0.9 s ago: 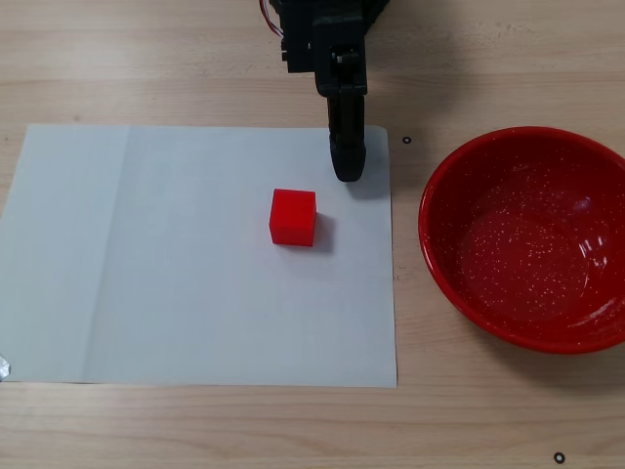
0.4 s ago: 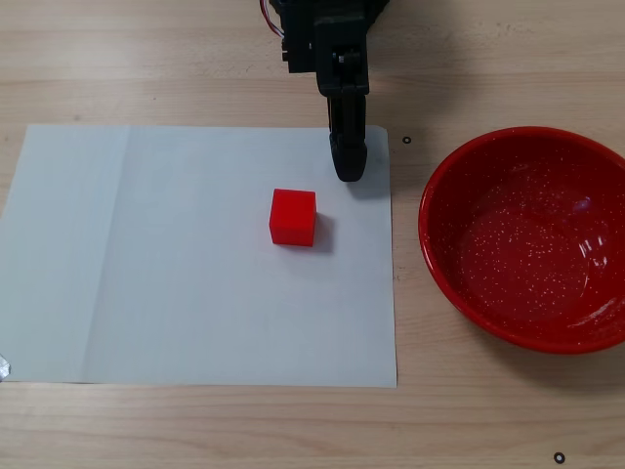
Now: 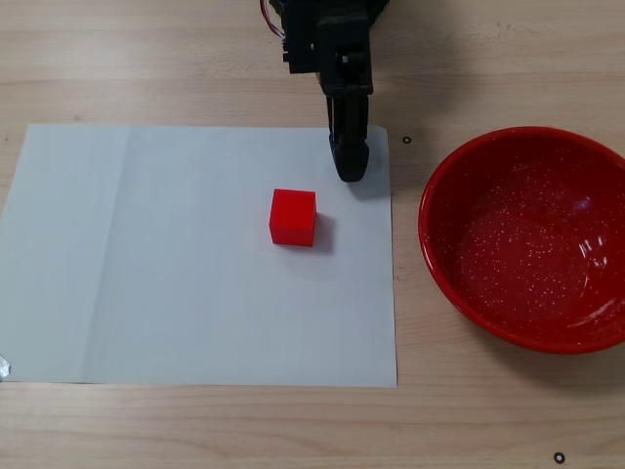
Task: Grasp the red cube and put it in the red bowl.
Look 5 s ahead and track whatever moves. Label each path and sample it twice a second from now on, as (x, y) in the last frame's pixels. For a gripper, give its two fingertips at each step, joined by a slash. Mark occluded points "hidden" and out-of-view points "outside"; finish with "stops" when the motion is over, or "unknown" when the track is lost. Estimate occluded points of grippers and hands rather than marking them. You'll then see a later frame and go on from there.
black robot gripper: (352, 180)/(351, 175) (333, 161)/(332, 156) (323, 148)/(323, 143) (318, 173)/(318, 168) (306, 205)/(306, 185) (297, 240)/(298, 181) (290, 268)/(292, 176) (296, 274)/(295, 176) (297, 278)/(296, 182) (296, 274)/(295, 183) (295, 254)/(295, 183)

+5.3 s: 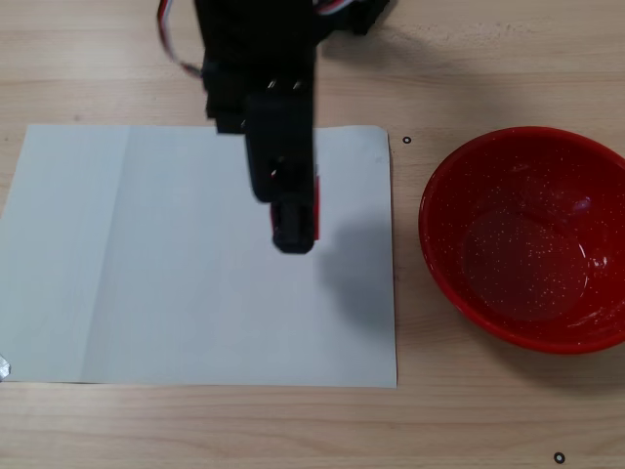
red cube: (295, 207) (386, 203) (478, 200) (522, 232) (531, 275) stops
black robot gripper: (294, 242)/(295, 183) (396, 236)/(379, 178) (497, 229)/(463, 173) (561, 232)/(506, 176) (582, 231)/(520, 183) (529, 193)/(518, 182) (466, 175)/(460, 169) (359, 174)/(357, 169) (345, 178)/(344, 173) (347, 183)/(346, 178) (347, 184)/(347, 179)

